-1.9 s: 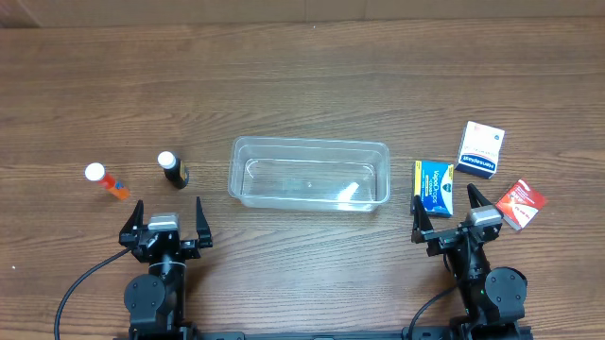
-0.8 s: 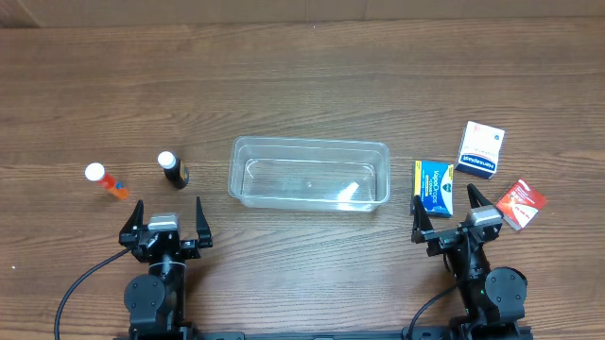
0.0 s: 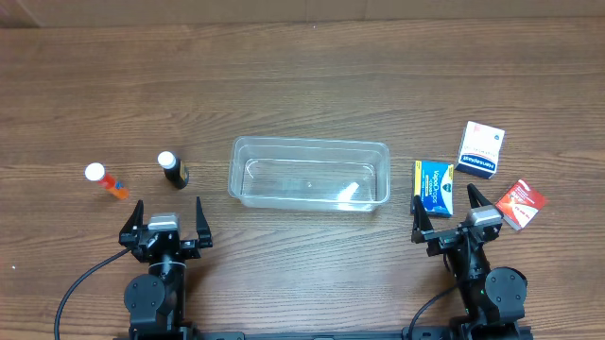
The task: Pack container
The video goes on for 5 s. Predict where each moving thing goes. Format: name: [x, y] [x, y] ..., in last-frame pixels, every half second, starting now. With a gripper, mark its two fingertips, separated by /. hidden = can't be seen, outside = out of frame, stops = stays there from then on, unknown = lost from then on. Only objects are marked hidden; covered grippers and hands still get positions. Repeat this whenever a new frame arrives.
robot's left gripper: [144, 202]/[197, 200] [144, 202]/[197, 200] [146, 203]/[198, 199] [120, 180]/[180, 175] [128, 170]/[186, 164] [136, 153]/[189, 146] [150, 162]/[197, 155] [160, 166]/[188, 161] [162, 164]/[181, 161] [164, 163]/[178, 161] [164, 163]/[176, 161]
robot's right gripper: [418, 198]/[468, 187] [418, 198]/[468, 187] [419, 197]/[465, 190] [431, 171]/[480, 169] [424, 150]/[474, 158] [446, 150]/[495, 163] stops

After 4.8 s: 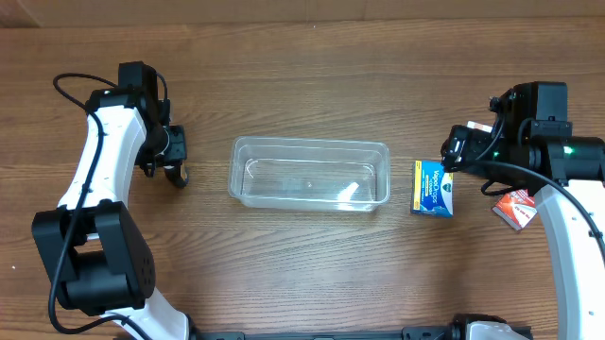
dark bottle with white cap: [173, 170] [200, 165] [227, 161] [249, 157] [248, 161] stops
robot's left gripper: [165, 163]/[177, 161] [168, 139]/[181, 138] [231, 142]/[245, 144] [246, 148]/[258, 149] [251, 154]/[262, 154] [246, 157]/[258, 157] [239, 158]/[263, 157] [215, 126]/[265, 126] [61, 149]/[114, 115] [70, 191]/[110, 156] [90, 187]/[118, 165]

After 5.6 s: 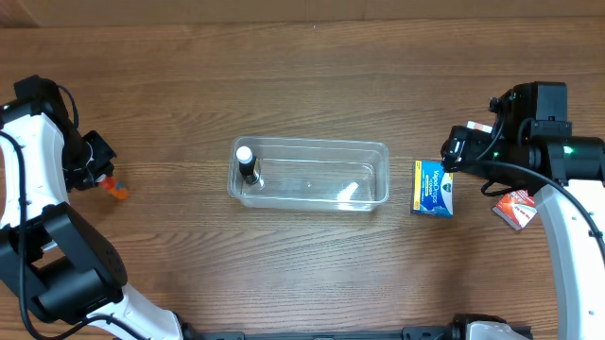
orange tube with white cap: [107, 181] [140, 168] [207, 157] [239, 175] [244, 179] stops
robot's left gripper: [102, 181]/[109, 175] [120, 163]/[130, 157] [208, 158]/[220, 157] [235, 177]/[246, 176] [241, 178]/[251, 177] [236, 175]/[257, 173] [209, 120]/[263, 118] [140, 102]/[202, 89] [133, 105]/[195, 91] stops
robot's right gripper: [444, 152]/[493, 165] [444, 152]/[493, 165] [444, 152]/[493, 165] [444, 152]/[493, 165] [444, 152]/[493, 165] [444, 152]/[493, 165] [455, 157]/[479, 163] [419, 195]/[419, 195] [376, 226]/[376, 226] [369, 221]/[369, 221] [377, 215]/[377, 215]

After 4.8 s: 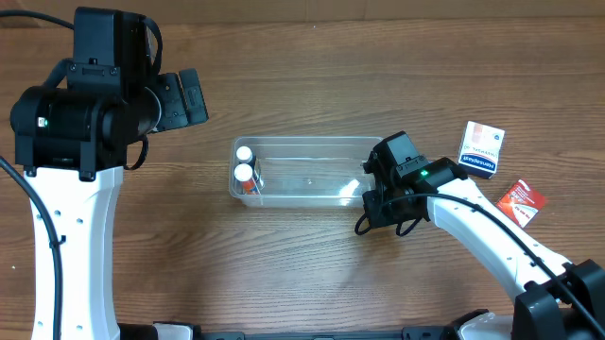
white Hansaplast box: [480, 149] [480, 149] [480, 149] [480, 149] [482, 146] [484, 139] [487, 132] [453, 122] [387, 135] [355, 165] [351, 173]
robot's right gripper: [376, 216]/[376, 216] [382, 205]/[383, 205] [465, 116]/[516, 131] [461, 142]/[503, 158] [462, 145]/[504, 159] [455, 156]/[495, 169] [464, 151]/[492, 160] [444, 124]/[477, 130] [353, 153]/[387, 153] [340, 179]/[373, 178] [338, 179]/[378, 178]

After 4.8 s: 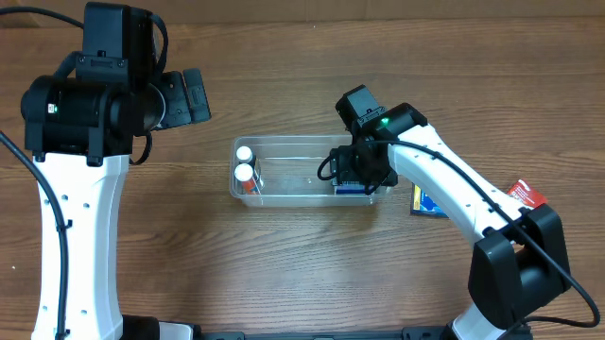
blue and yellow VapoDrops box: [433, 188] [433, 188] [433, 188] [433, 188] [433, 188] [432, 188] [431, 173] [416, 122] [373, 143] [329, 164] [312, 173]
robot's right gripper: [337, 180]/[374, 180] [348, 148]/[395, 148] [434, 137]/[484, 149] [414, 180]/[459, 189] [411, 187]/[454, 194] [412, 193]/[450, 199] [418, 182]/[450, 188] [384, 126]/[422, 127] [300, 158]/[336, 156] [295, 174]/[330, 174] [293, 178]/[334, 179]

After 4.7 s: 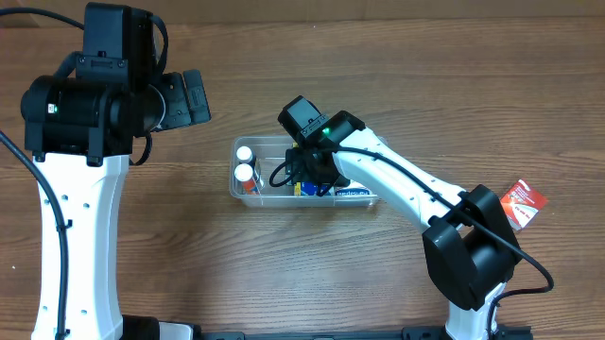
small red and white box: [520, 204] hidden hidden [520, 204] [520, 204] [519, 204] [518, 203] [516, 202] [514, 199] [513, 196] [511, 194]
robot's right gripper: [295, 178]/[331, 179] [296, 177]/[337, 176] [442, 88]/[488, 118] [530, 160]/[564, 198] [503, 184]/[538, 216] [495, 194]/[530, 225] [494, 192]/[529, 222] [497, 197]/[524, 220] [492, 141]/[527, 163] [512, 157]/[549, 186] [494, 185]/[528, 212]

